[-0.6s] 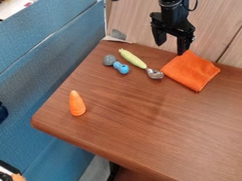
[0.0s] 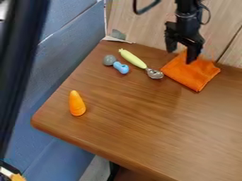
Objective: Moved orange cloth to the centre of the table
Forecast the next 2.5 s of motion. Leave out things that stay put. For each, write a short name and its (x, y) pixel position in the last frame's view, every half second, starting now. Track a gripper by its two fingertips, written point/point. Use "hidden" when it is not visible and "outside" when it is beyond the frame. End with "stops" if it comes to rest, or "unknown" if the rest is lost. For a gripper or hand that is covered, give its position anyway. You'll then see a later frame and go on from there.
orange cloth: (191, 71) (191, 71) (191, 71) (183, 84) (175, 98) (167, 111)
black robot gripper: (170, 52)/(188, 63) (180, 57)/(196, 69) (183, 62)/(197, 73) (173, 73)/(189, 86) (164, 84)/(180, 98) (154, 95)/(171, 111)

